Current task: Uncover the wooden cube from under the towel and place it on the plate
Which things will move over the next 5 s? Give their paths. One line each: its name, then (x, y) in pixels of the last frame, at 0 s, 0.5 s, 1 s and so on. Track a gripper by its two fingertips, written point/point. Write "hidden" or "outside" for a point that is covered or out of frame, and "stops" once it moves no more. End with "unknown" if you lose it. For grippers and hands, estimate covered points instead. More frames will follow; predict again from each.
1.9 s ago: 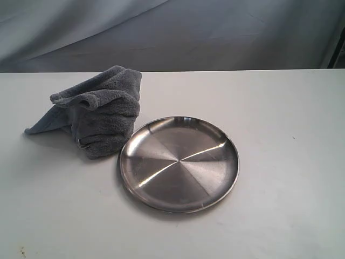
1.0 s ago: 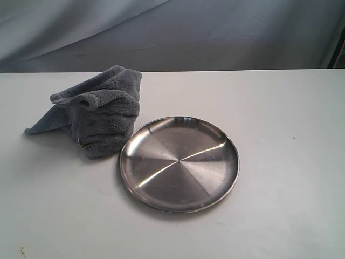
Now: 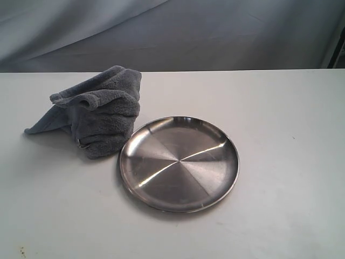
grey towel: (97, 112) (97, 112) (97, 112) (97, 112) (97, 112) (97, 112) (97, 112) (97, 112) (97, 113) (97, 113) (80, 99)
black robot gripper: outside outside outside outside (41, 72)/(27, 34) (83, 64)/(75, 46) (116, 58)/(108, 43) (129, 61)/(121, 48) (132, 68)/(126, 59) (135, 75)/(131, 70) (109, 33)/(111, 27)

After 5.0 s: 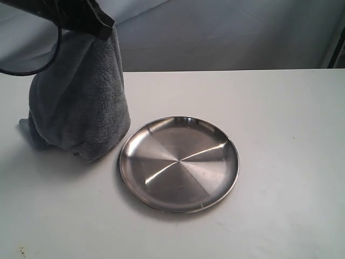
grey towel: (80, 99) (85, 90) (66, 84) (65, 65) (66, 66) (55, 73) (45, 80) (34, 87) (57, 100) (58, 120) (58, 120)
black robot gripper: (109, 33)/(111, 27) (86, 6)/(89, 1) outside outside outside outside outside outside (78, 25)/(75, 21) (102, 107)/(100, 103) (88, 103)/(85, 89)

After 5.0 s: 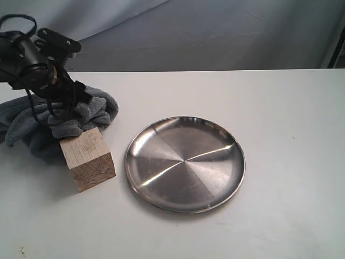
grey towel: (58, 120) (58, 119) (58, 119) (58, 115) (61, 109) (61, 110) (60, 112) stops
black robot gripper: (88, 103)/(85, 89) (78, 104)/(81, 88) (80, 134)/(91, 121) (100, 118)/(99, 114) (95, 101)/(94, 96) (80, 101)/(78, 97) (70, 107)/(66, 99) (60, 98)/(60, 85) (43, 76)/(36, 57) (52, 87)/(39, 72) (66, 112)/(54, 97)

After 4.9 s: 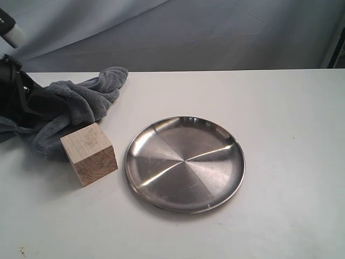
black robot gripper: (64, 110)/(53, 96) (78, 121)/(58, 103) (89, 131)/(67, 107) (89, 129)/(67, 106) (92, 124)/(68, 104) (91, 125)/(68, 104) (97, 134)/(76, 113) (102, 150)/(83, 126) (103, 157)/(83, 131) (104, 167)/(84, 138) (103, 162)/(85, 138)

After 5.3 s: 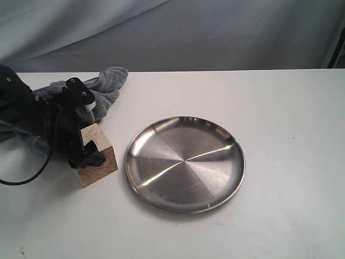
wooden cube: (89, 154) (105, 128) (166, 117) (184, 122) (190, 136) (192, 146) (188, 147) stops
black robot gripper: (103, 160)/(85, 138) (116, 129)/(96, 111) (180, 127)/(152, 96) (198, 135)/(175, 108) (204, 146)/(180, 123) (205, 155)/(182, 131) (202, 156)/(179, 133) (201, 157)/(178, 132) (201, 154)/(176, 125) (204, 122)/(176, 100) (186, 76)/(155, 56)

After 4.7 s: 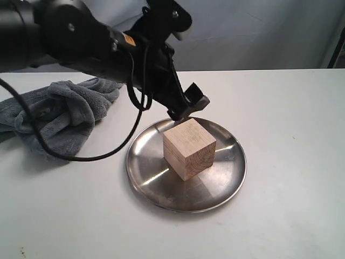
black robot gripper: (205, 103)/(176, 82) (174, 58)/(141, 39) (136, 63)/(108, 54) (100, 127)/(109, 63) (102, 131)/(109, 67) outside outside outside outside outside outside

